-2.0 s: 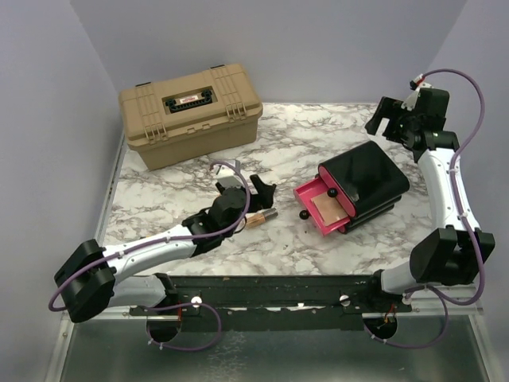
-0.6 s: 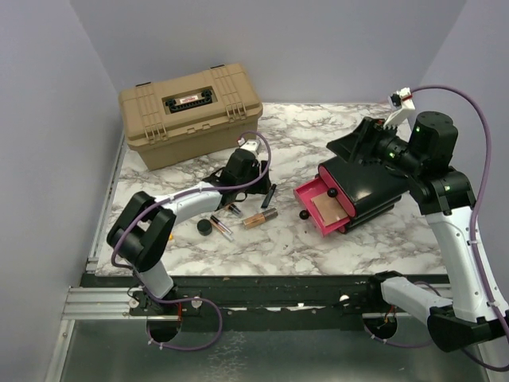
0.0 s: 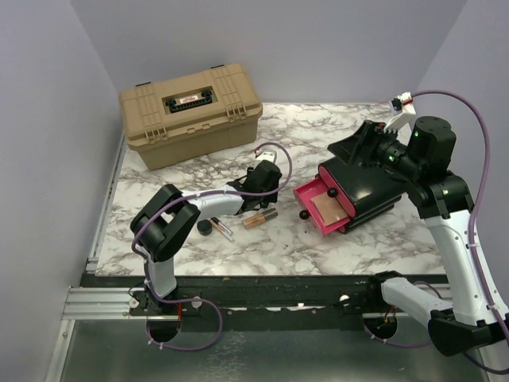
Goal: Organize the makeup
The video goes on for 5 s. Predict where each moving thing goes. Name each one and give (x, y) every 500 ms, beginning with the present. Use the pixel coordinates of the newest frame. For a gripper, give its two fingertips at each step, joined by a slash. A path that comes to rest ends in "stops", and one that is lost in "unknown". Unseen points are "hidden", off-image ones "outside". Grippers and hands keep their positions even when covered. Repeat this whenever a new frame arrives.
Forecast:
robot's left gripper: (260, 190)/(273, 192) (260, 192)/(270, 193) (261, 196)/(270, 197) (262, 198)/(266, 199) (268, 187)/(270, 188) (297, 189)/(299, 190) (304, 199)/(306, 200) (308, 193)/(311, 195) (303, 191)/(310, 196) stops
robot's right gripper: (330, 145)/(347, 145) (329, 146)/(345, 147) (328, 148)/(344, 148) (327, 148)/(344, 148) (337, 150)/(358, 153) (349, 151)/(372, 155) (350, 151)/(373, 155) stops

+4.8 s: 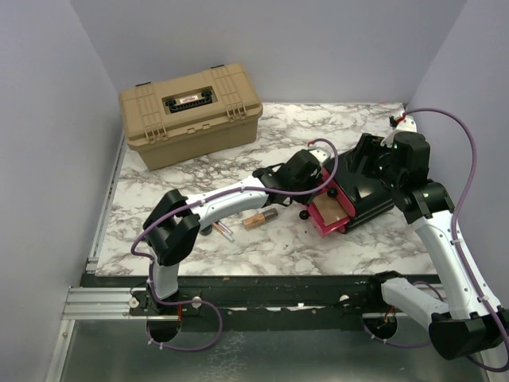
robot's left gripper: (303, 191)/(309, 196) (305, 195)/(310, 198) (309, 191)/(311, 193) (296, 188)/(301, 190) (232, 184)/(252, 178) (211, 215)/(230, 204) (209, 227)/(225, 217) (213, 230)/(224, 224) (219, 230)/(225, 227) stops

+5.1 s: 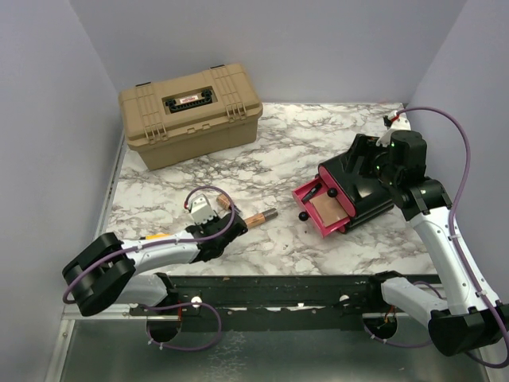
slim peach tube with pale cap: hidden hidden hidden (245, 199) (262, 190) (275, 186) (283, 192) (285, 195) stops
robot's left gripper: (219, 232)/(223, 230) (222, 227)/(224, 227) (225, 214)/(227, 213) (249, 200)/(250, 200) (261, 189)/(262, 189) (276, 187)/(277, 187) (284, 192)/(285, 193) (286, 196)/(287, 197) (285, 196)/(286, 197) (286, 196)/(287, 197) (289, 195)/(291, 195)
robot's right gripper: (343, 156)/(368, 159) (343, 156)/(368, 159) (335, 154)/(359, 157) (326, 153)/(345, 156) (325, 157)/(343, 157) (326, 158)/(343, 157) (318, 154)/(329, 154) (312, 155)/(322, 156) (302, 161)/(312, 160) (295, 166)/(303, 165) (290, 172)/(294, 171)

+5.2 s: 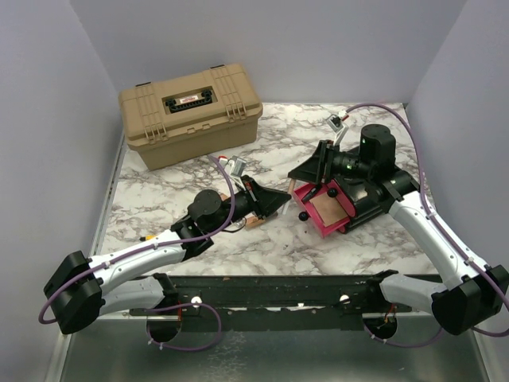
slim peach tube with pale cap: (289, 195) (289, 195) (289, 189) (289, 184) (289, 185) (293, 187) (297, 189) (302, 189) (309, 189) (314, 189) (315, 189)
robot's left gripper: (289, 194)/(291, 195) (286, 193)/(293, 197) (286, 200)/(291, 202) (284, 194)/(287, 195) (286, 194)/(287, 194) (292, 190)/(293, 191) (291, 197)/(292, 198) (291, 201)/(292, 202) (302, 199)/(303, 200) (306, 197)/(307, 197) (309, 195)/(311, 195)
robot's right gripper: (289, 174)/(293, 173) (292, 174)/(292, 174) (295, 163)/(296, 163) (295, 162)/(296, 163) (293, 162)/(296, 162) (307, 157)/(323, 159) (335, 152)/(361, 159) (350, 155)/(376, 165) stops

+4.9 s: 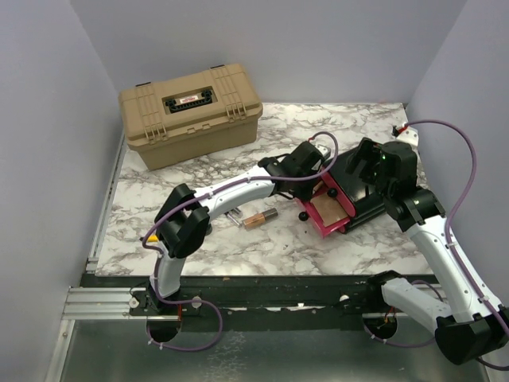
robot's left gripper: (308, 196)/(310, 197) (307, 193)/(316, 197) (305, 189)/(317, 196) (294, 181)/(311, 189) (249, 182)/(271, 185) (220, 188)/(241, 185) (218, 199)/(232, 196) (219, 215)/(230, 212) (223, 216)/(232, 213) (225, 214)/(233, 211) (226, 214)/(231, 212)
robot's right gripper: (351, 157)/(378, 167) (350, 157)/(378, 166) (349, 157)/(376, 166) (347, 158)/(374, 166) (342, 158)/(368, 165) stops

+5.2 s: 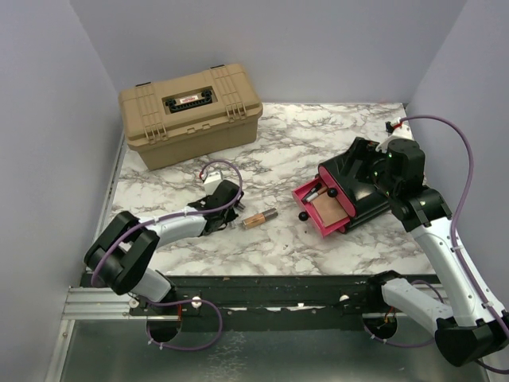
slim clear tube with black cap: (229, 217) (234, 204) (255, 193) (274, 192) (253, 181) (241, 181) (239, 181) (245, 183) (259, 187) (275, 191) (278, 190)
short foundation bottle with dark cap: (232, 201) (247, 182) (259, 164) (269, 148) (278, 133) (284, 124) hidden (299, 103) stops
robot's left gripper: (228, 213)/(231, 212) (228, 199)/(230, 198) (265, 192)/(266, 192) (283, 191)/(285, 191) (251, 174)/(252, 174) (237, 176)/(239, 177) (239, 175)/(241, 176) (242, 177)/(243, 177) (265, 183)/(267, 183) (278, 186)/(279, 187) (281, 185)/(282, 186)
robot's right gripper: (339, 157)/(365, 163) (336, 158)/(362, 163) (309, 164)/(322, 162) (302, 169)/(311, 166) (284, 91)/(298, 95) (284, 112)/(298, 115) (281, 109)/(295, 110) (282, 65)/(297, 65) (287, 151)/(296, 148) (286, 166)/(290, 161) (277, 178)/(279, 176)

